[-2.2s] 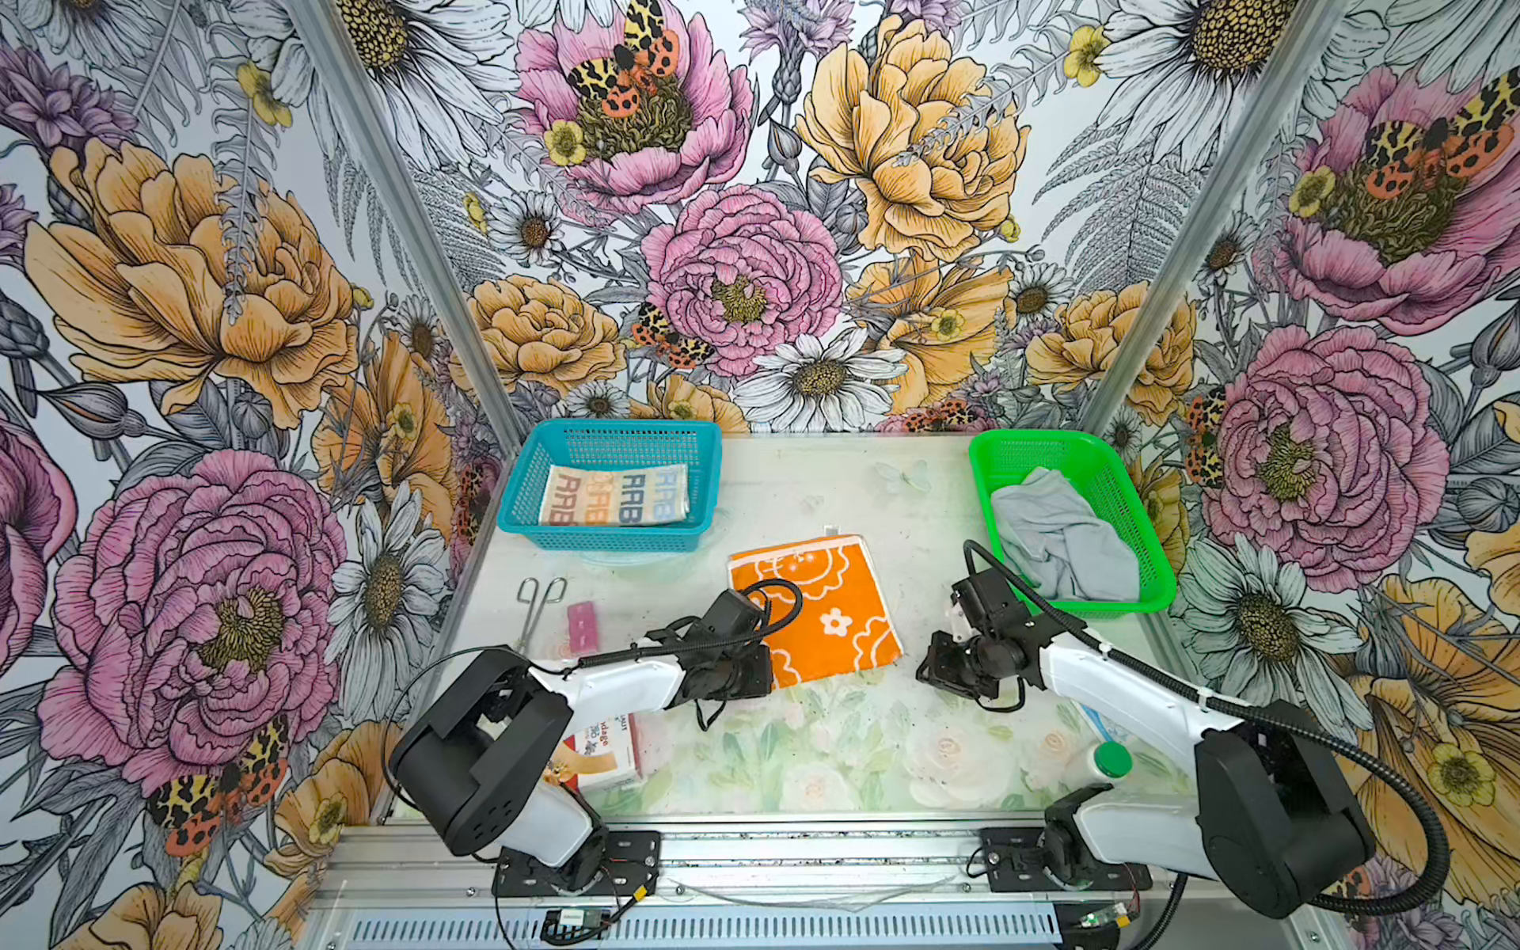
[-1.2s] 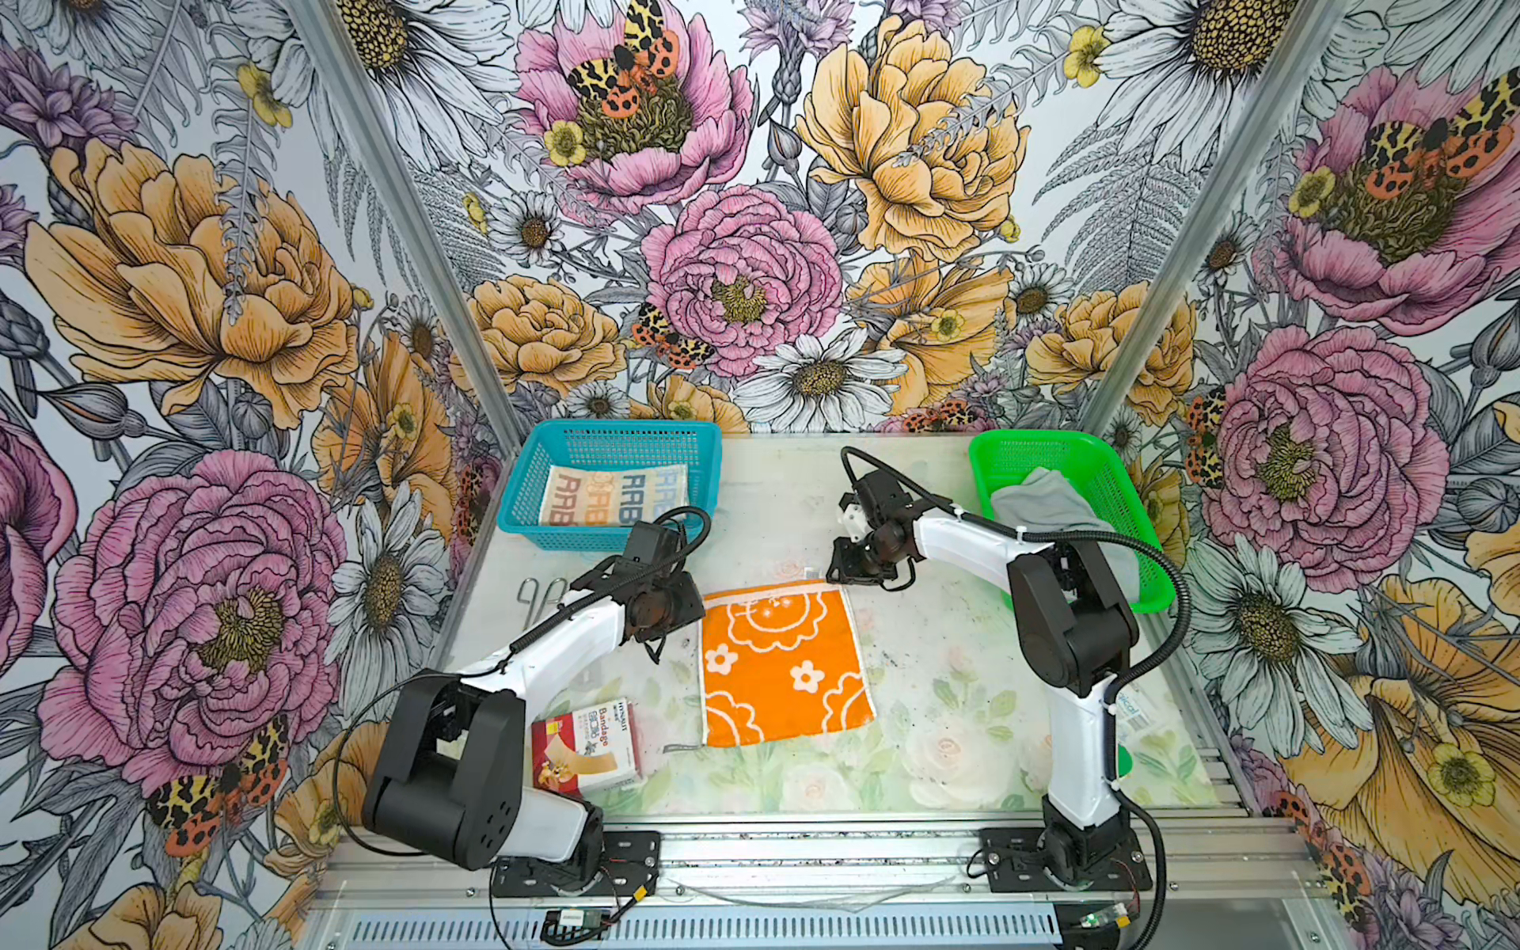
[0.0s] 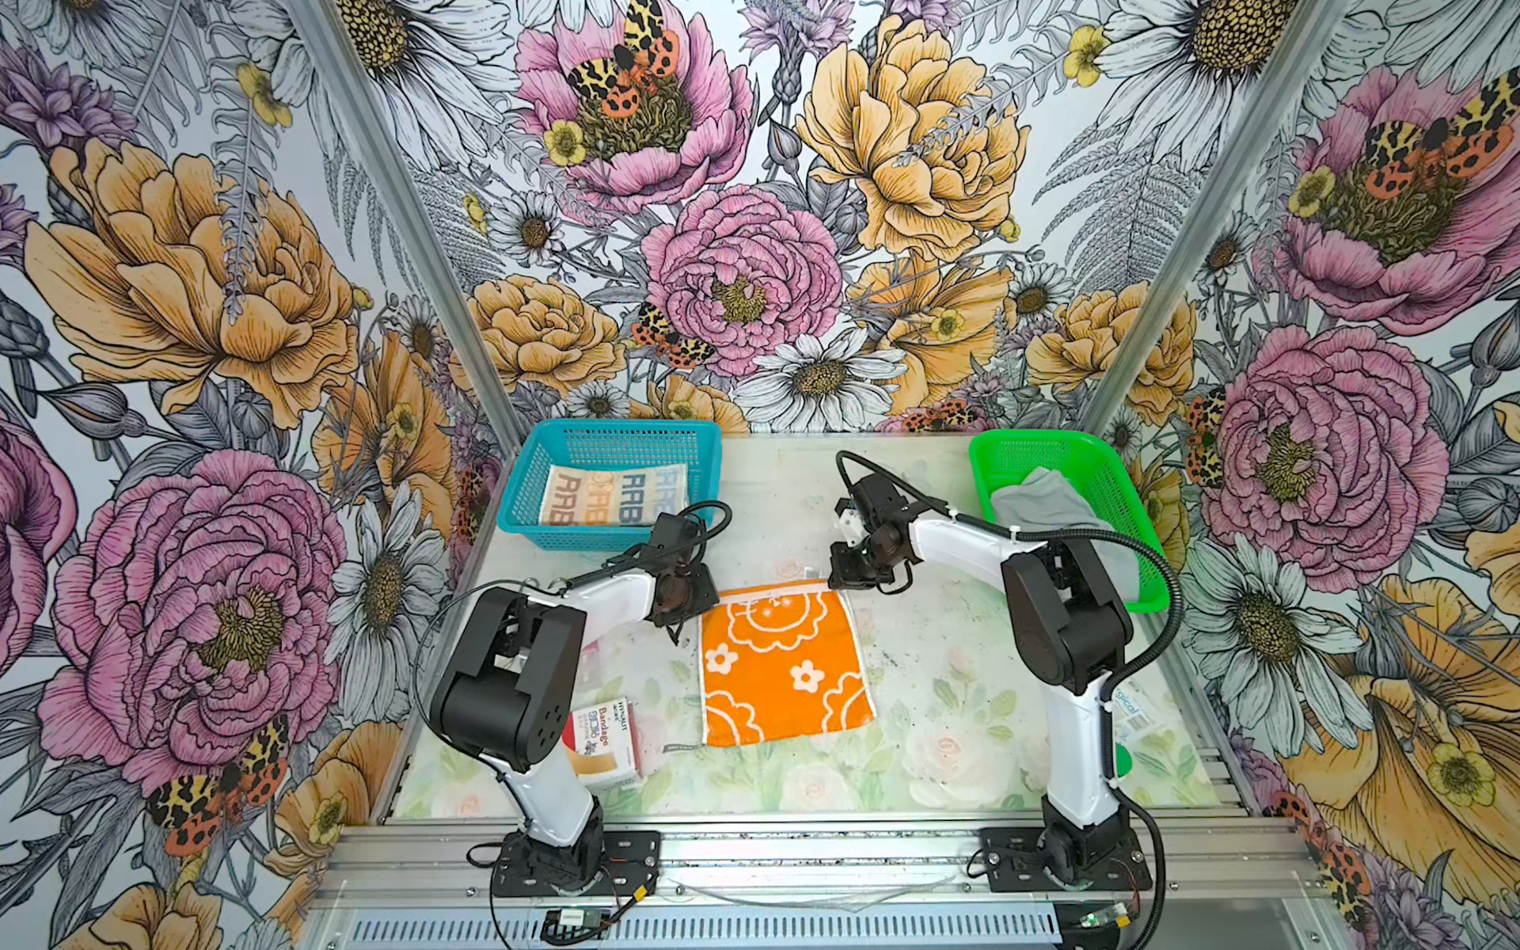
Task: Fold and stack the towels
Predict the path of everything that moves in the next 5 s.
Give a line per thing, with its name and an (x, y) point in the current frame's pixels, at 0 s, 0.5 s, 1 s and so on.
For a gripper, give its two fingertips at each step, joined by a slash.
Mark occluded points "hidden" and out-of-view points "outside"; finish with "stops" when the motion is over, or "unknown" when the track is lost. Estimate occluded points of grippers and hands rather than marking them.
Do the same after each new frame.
robot's left gripper: (696, 604)/(708, 599) (698, 605)/(710, 600) (705, 601)/(705, 601) (709, 597)/(710, 596) (711, 575)/(712, 575) (711, 571)/(712, 571) (706, 574)/(719, 571) (701, 629)/(727, 624) (700, 686)/(719, 682) (712, 696)/(727, 693) (735, 713)/(737, 713)
robot's right gripper: (831, 583)/(833, 584) (831, 584)/(833, 584) (831, 584)/(833, 584) (833, 577)/(834, 577) (833, 570)/(835, 570) (839, 566)/(840, 566) (835, 571)/(853, 571) (877, 610)/(918, 609) (861, 688)/(895, 692) (859, 701)/(869, 703) (879, 724)/(881, 725)

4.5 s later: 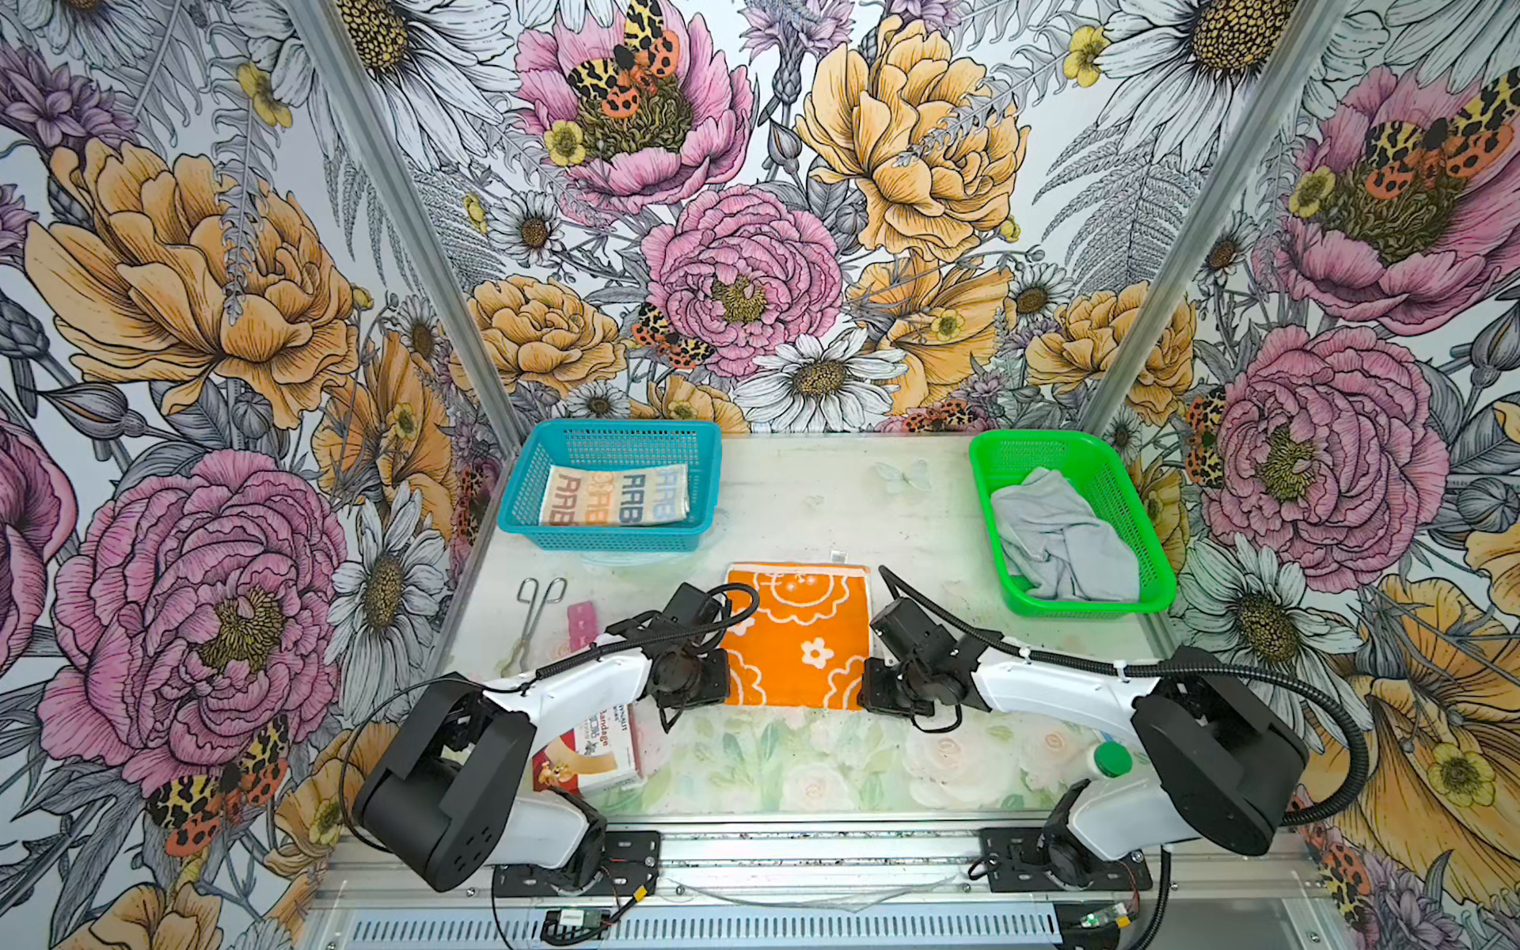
orange floral towel: (793, 634) (807, 654) (822, 674) (822, 648) stops
robot's left gripper: (712, 696)/(727, 693) (735, 713)/(737, 713) (747, 719)/(749, 718) (755, 663)/(757, 662) (755, 636)/(756, 635) (743, 623)/(760, 617) (744, 569)/(772, 560) (728, 634)/(755, 628) (721, 613)/(745, 605) (738, 614)/(757, 609) (752, 609)/(753, 609)
robot's right gripper: (859, 701)/(869, 703) (879, 724)/(881, 725) (901, 739)/(902, 740) (901, 672)/(903, 673) (894, 648)/(896, 648) (880, 619)/(896, 623) (882, 599)/(898, 603) (857, 607)/(875, 610) (875, 595)/(896, 598) stops

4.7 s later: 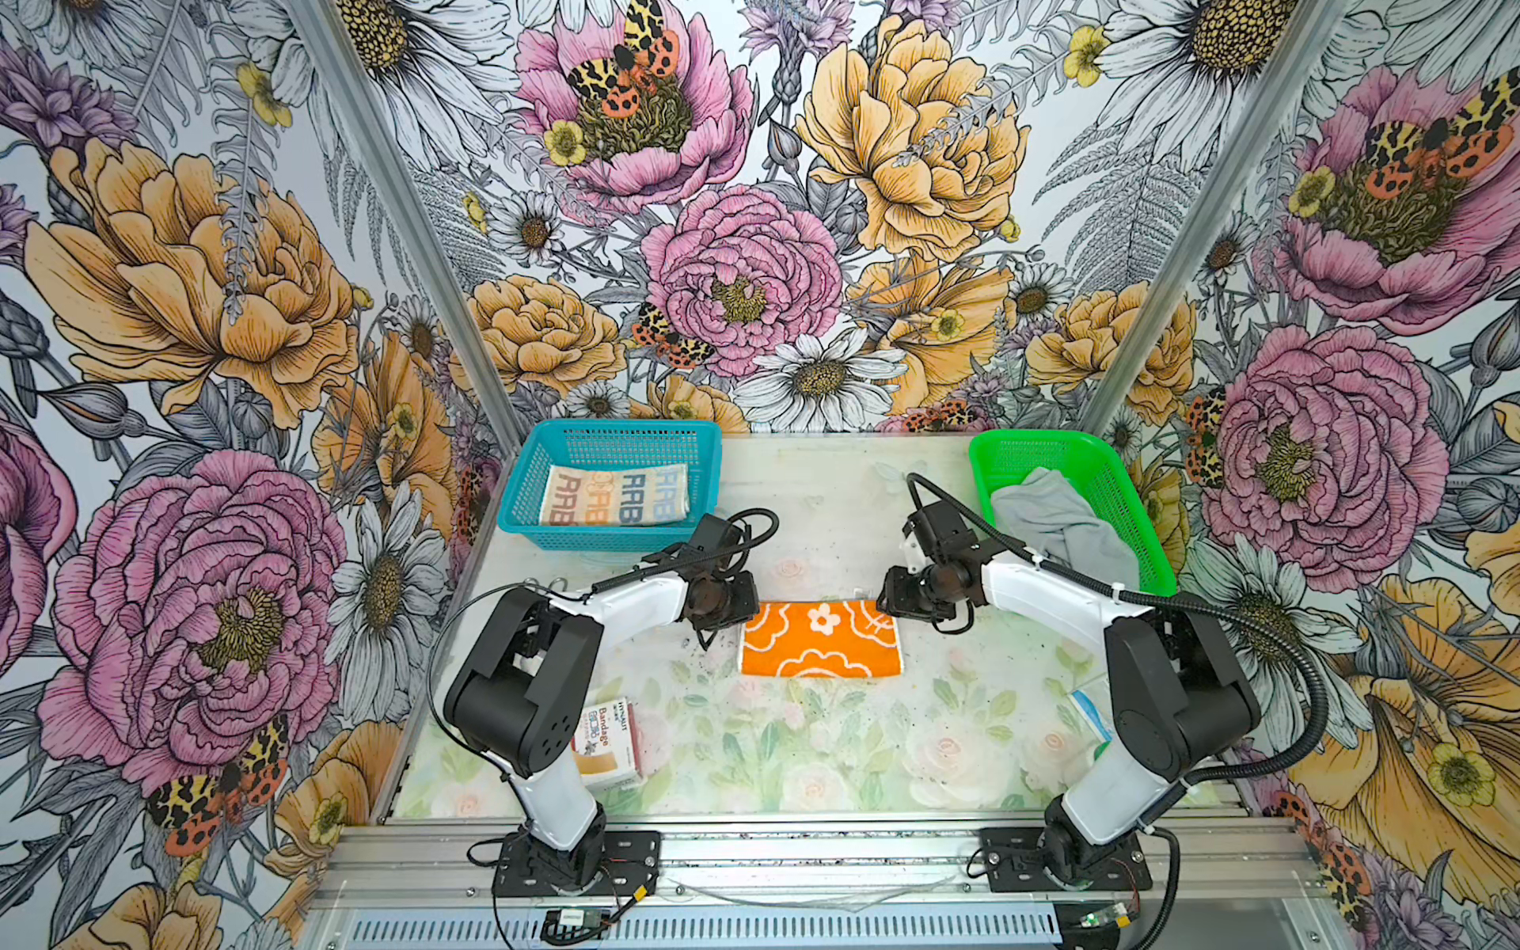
orange floral towel: (822, 639) (822, 637) (822, 636) (822, 634) (822, 632) (822, 634) (822, 634) (824, 633) (826, 632) (832, 626) (796, 551)
robot's left gripper: (745, 613)/(753, 610) (757, 602)/(757, 602) (760, 587)/(761, 587) (760, 588)/(761, 588) (752, 591)/(760, 590) (750, 578)/(778, 576) (749, 650)/(772, 643) (724, 634)/(754, 622) (753, 626)/(777, 614) (785, 618)/(786, 617) (770, 520)/(772, 519)
robot's right gripper: (878, 606)/(901, 609) (879, 607)/(902, 610) (886, 612)/(888, 612) (891, 607)/(892, 608) (892, 620)/(893, 620) (882, 592)/(904, 595) (859, 649)/(879, 655) (864, 650)/(883, 655) (873, 650)/(892, 654) (878, 647)/(897, 652) (872, 600)/(920, 608)

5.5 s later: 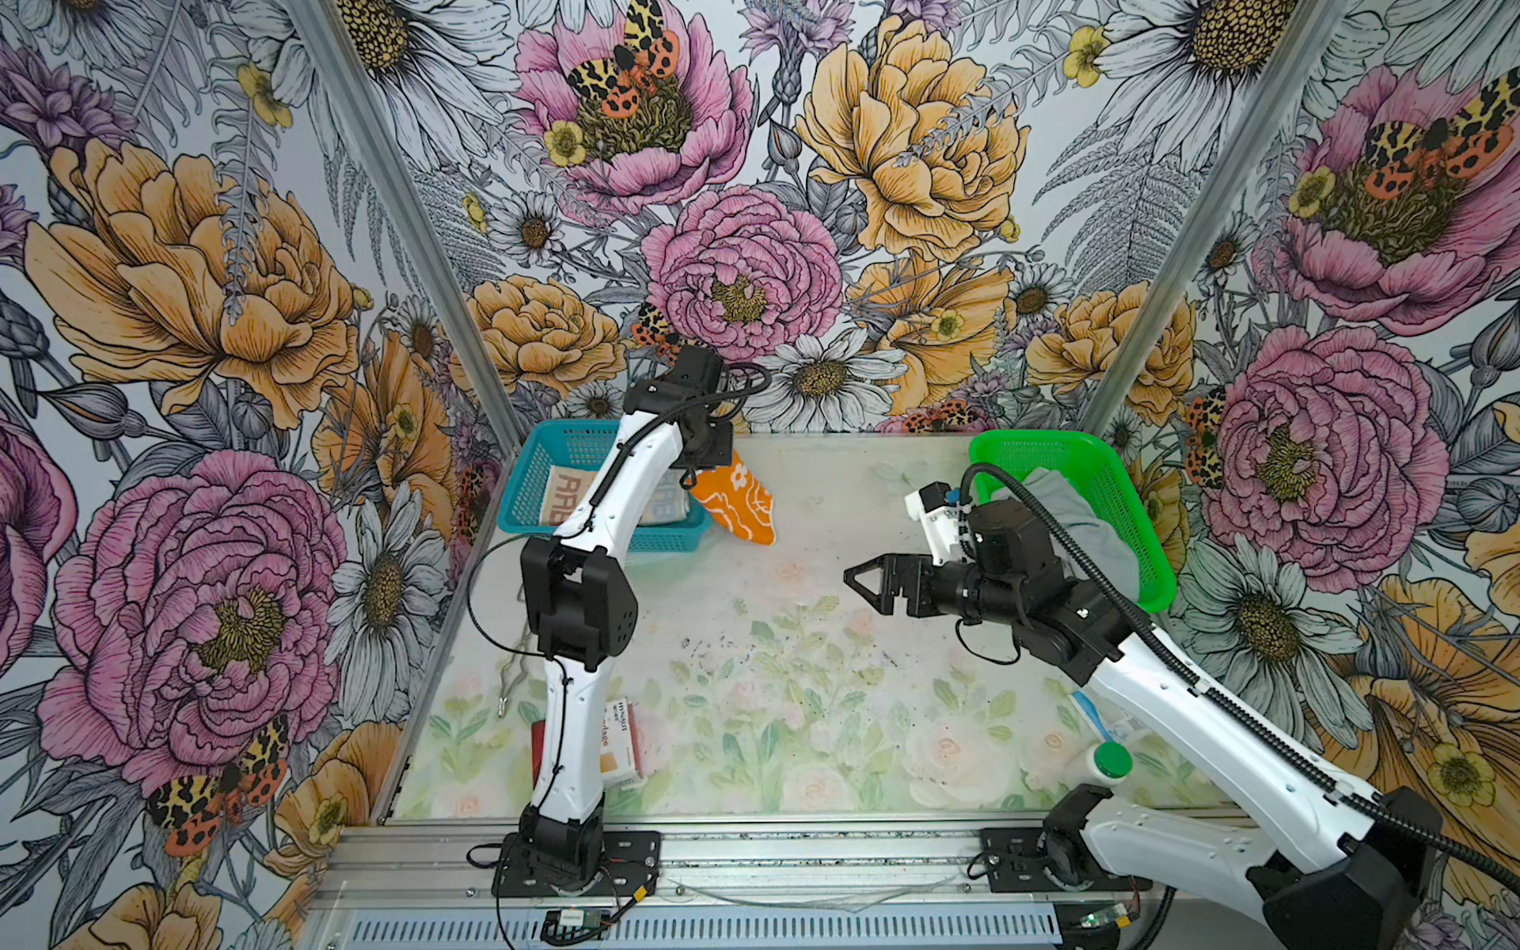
orange floral towel: (734, 499) (689, 475) (663, 486) (644, 493) (639, 494) stops
gray towel: (1064, 541) (1064, 541) (1064, 541) (1064, 541) (1064, 541) (1064, 541) (1064, 541) (1064, 541) (1064, 541) (1063, 541) (1002, 495)
robot's left gripper: (707, 458)/(710, 458) (633, 447)/(635, 447) (609, 456)/(611, 456) (609, 460)/(611, 459) (585, 466)/(590, 465) (562, 471)/(603, 466) (627, 453)/(685, 450) (740, 562)/(795, 580) (802, 604)/(855, 625) (792, 594)/(847, 615) (778, 600)/(832, 620)
robot's right gripper: (846, 575)/(892, 574) (844, 582)/(891, 583) (841, 584)/(889, 587) (837, 587)/(885, 592) (833, 591)/(882, 596) (831, 595)/(880, 598) (844, 590)/(893, 592) (988, 535)/(1031, 565) (1023, 530)/(1060, 567) (1024, 536)/(1036, 548) (1019, 349)/(1020, 350)

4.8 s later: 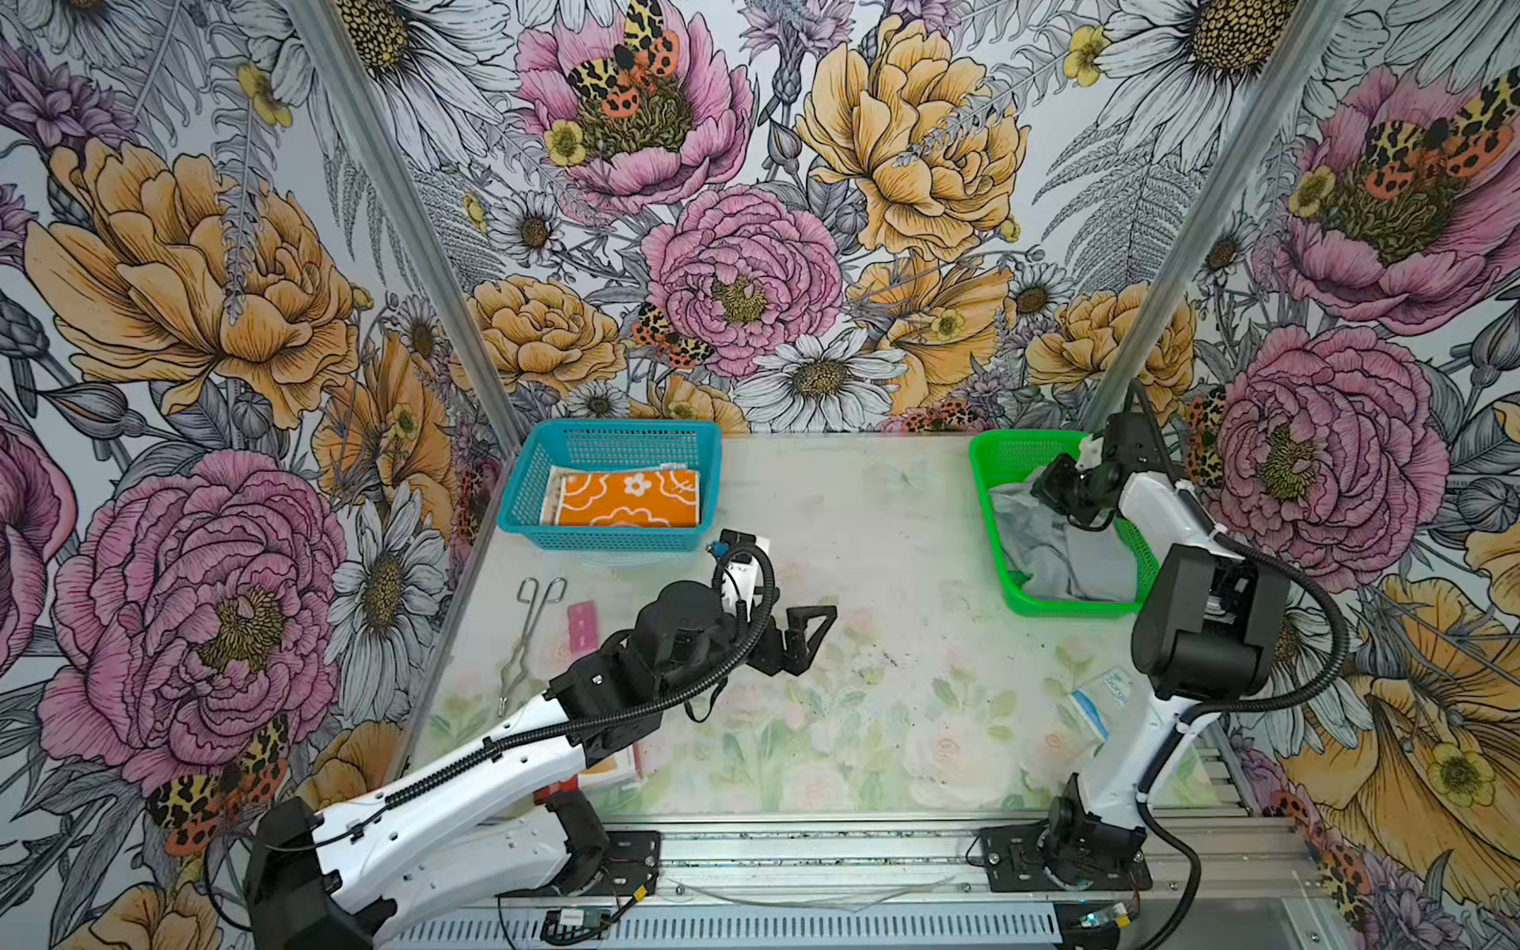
gray towel: (1062, 539) (914, 429) (859, 489) (852, 598) (850, 603) (851, 603) (853, 603) (850, 565) (842, 563) (860, 559) (876, 564)
robot's left gripper: (781, 594)/(835, 614) (762, 604)/(815, 623) (737, 617)/(793, 632) (729, 673)/(778, 676) (716, 698)/(746, 697) (725, 701)/(754, 701) (750, 701)/(752, 701) (735, 577)/(737, 577) (707, 516)/(709, 517) (610, 452)/(613, 454) (633, 427)/(635, 429)
robot's right gripper: (1033, 488)/(1035, 489) (918, 203)/(918, 203) (877, 571)/(878, 572) (925, 693)/(927, 694) (930, 715)/(931, 716) (930, 715)/(931, 716) (930, 714)/(931, 714) (920, 588)/(921, 588) (964, 477)/(964, 477) (1121, 409)/(1121, 408) (1096, 404)/(1096, 404)

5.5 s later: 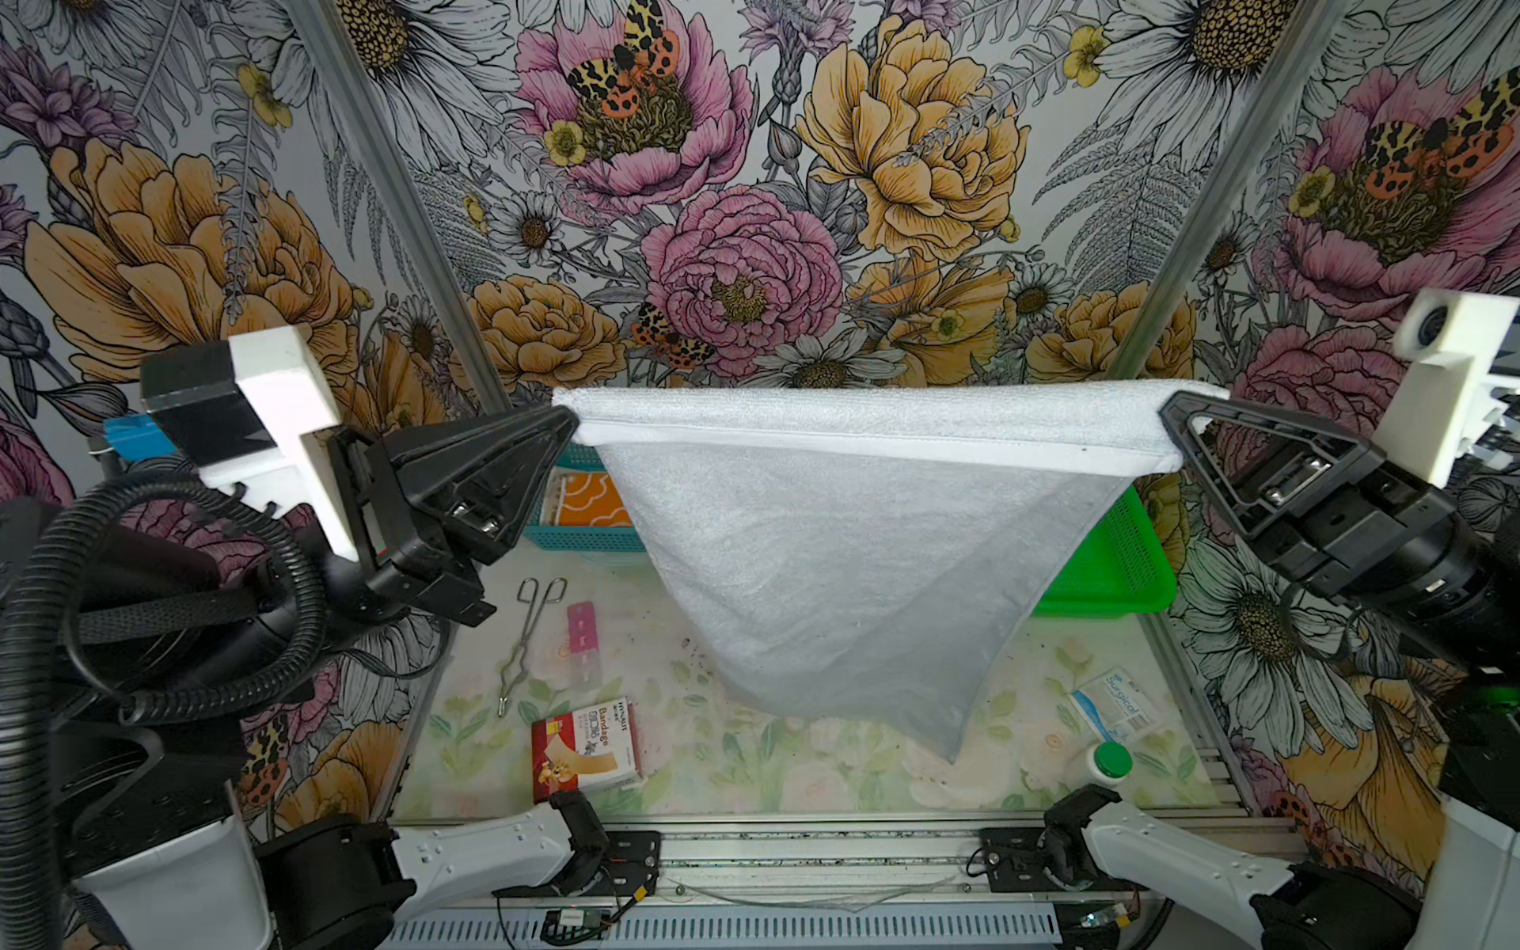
gray towel: (864, 520) (873, 543) (868, 580) (853, 605) (855, 596) (853, 614) stops
robot's left gripper: (586, 405)/(589, 409) (553, 419)/(555, 423) (598, 420)/(600, 423) (728, 382)/(730, 383) (730, 379)/(732, 380) (748, 413)/(750, 413) (771, 399)/(773, 400) (756, 400)/(787, 402) (775, 463)/(811, 469) (747, 616)/(784, 621) (760, 707)/(797, 708)
robot's right gripper: (1154, 389)/(1153, 388) (1185, 402)/(1184, 400) (1148, 420)/(1148, 419) (982, 393)/(983, 393) (933, 387)/(934, 387) (903, 430)/(904, 430) (916, 413)/(917, 413) (910, 390)/(930, 405) (904, 406)/(925, 421) (882, 580)/(909, 595) (885, 676)/(914, 692)

